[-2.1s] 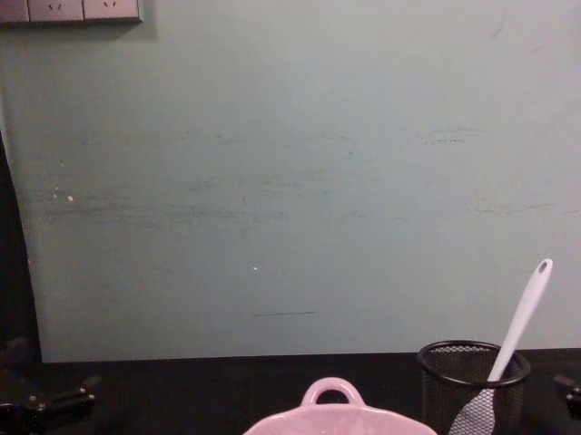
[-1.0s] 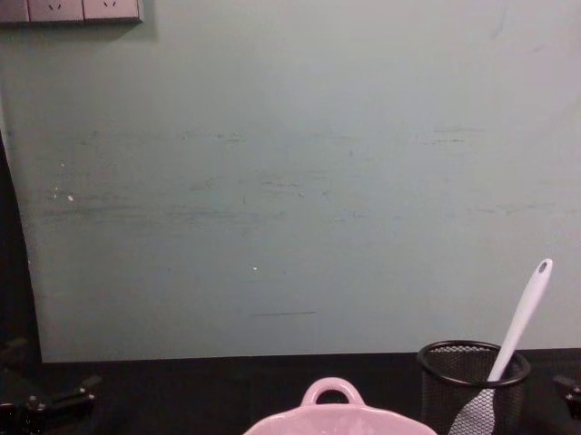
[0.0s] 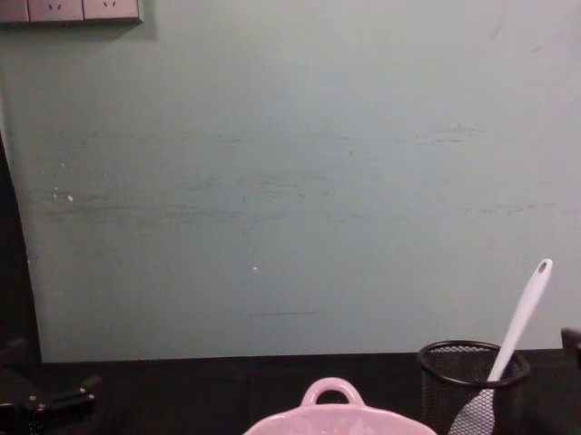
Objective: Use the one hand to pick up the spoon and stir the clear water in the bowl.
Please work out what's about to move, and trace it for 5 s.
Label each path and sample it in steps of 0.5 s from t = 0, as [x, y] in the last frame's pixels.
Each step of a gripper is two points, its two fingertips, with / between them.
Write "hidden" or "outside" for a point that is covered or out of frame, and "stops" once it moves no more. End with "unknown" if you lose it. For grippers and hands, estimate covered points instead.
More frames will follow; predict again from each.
white silicone spatula spoon: [501, 360] [501, 360] [501, 360] [501, 360] [501, 360] [501, 360] [501, 358] [498, 334] [467, 321] [418, 324] [369, 327]
robot's right gripper: [571, 335]/outside [548, 282]/outside [514, 277]/[572, 307] [489, 277]/[547, 306] [487, 280]/[543, 307] [498, 285]/[530, 301] [514, 292]/[521, 296] [512, 277]/[520, 280] [499, 164]/[508, 165] [454, 77]/[462, 78] [349, 202]/[357, 200]

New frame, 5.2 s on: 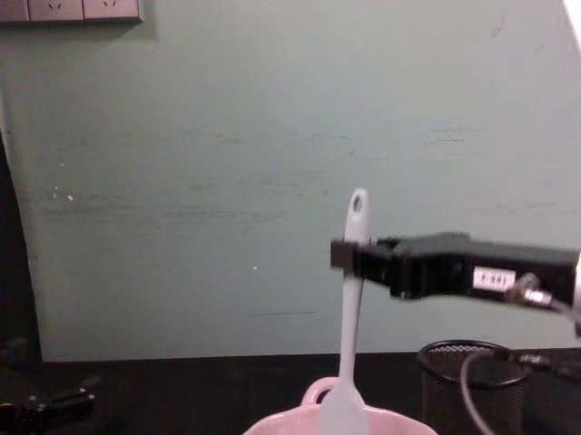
white silicone spatula spoon: [350, 328] [352, 372] [321, 389] [297, 372] [334, 367] [354, 373] [319, 380] [286, 375] [325, 378] [364, 382] [368, 374]
robot's right gripper: [338, 253]/[346, 250] [337, 303]/[344, 298] [308, 325]/[315, 320] [278, 303]/[287, 300] [322, 285]/[330, 281] [350, 305]/[357, 300] [294, 315]/[302, 311] [272, 294]/[281, 291] [333, 278]/[342, 275] [361, 306]/[369, 303] [311, 322]/[320, 319]

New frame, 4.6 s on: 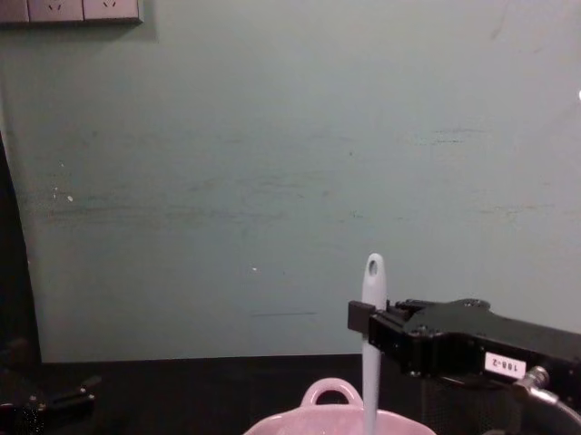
white silicone spatula spoon: [371, 382] [367, 372] [363, 361] [359, 350] [338, 354] [317, 359] [297, 363] [323, 373] [350, 382] [342, 383] [310, 377]
robot's right gripper: [354, 314]/[363, 311] [298, 322]/[307, 319] [287, 296]/[296, 293] [344, 277]/[352, 274] [368, 300]/[377, 297] [309, 307]/[319, 304] [285, 290]/[294, 287] [333, 279]/[342, 276] [358, 304]/[367, 301] [304, 321]/[313, 317] [262, 312]/[272, 309]

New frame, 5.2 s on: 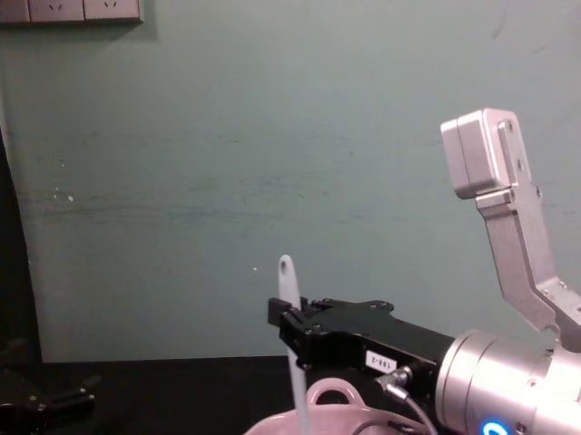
white silicone spatula spoon: [298, 374] [353, 370] [373, 373] [339, 382] [295, 379] [327, 373] [359, 367] [365, 357] [390, 318] [446, 267] [505, 219]
robot's right gripper: [277, 308]/[286, 305] [331, 299]/[340, 296] [348, 305]/[358, 302] [317, 313]/[326, 310] [276, 308]/[286, 305] [314, 278]/[324, 276] [359, 288]/[369, 285] [344, 291]/[354, 289] [386, 224]/[396, 225] [469, 145]/[478, 149] [526, 138]/[535, 143]

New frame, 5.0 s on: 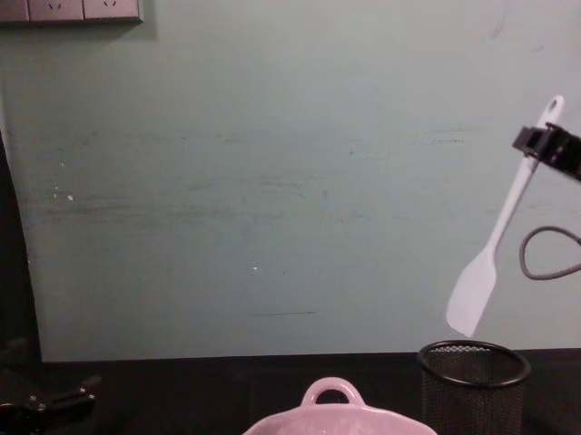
white silicone spatula spoon: [505, 219] [504, 262] [502, 304] [504, 331] [506, 354] stops
robot's right gripper: [526, 138]/[535, 143] [529, 182]/[538, 187] [524, 225]/[533, 230] [528, 268]/[537, 273] [528, 284]/[537, 289] [523, 282]/[538, 291] [507, 271]/[551, 298] [522, 238]/outside outside outside outside

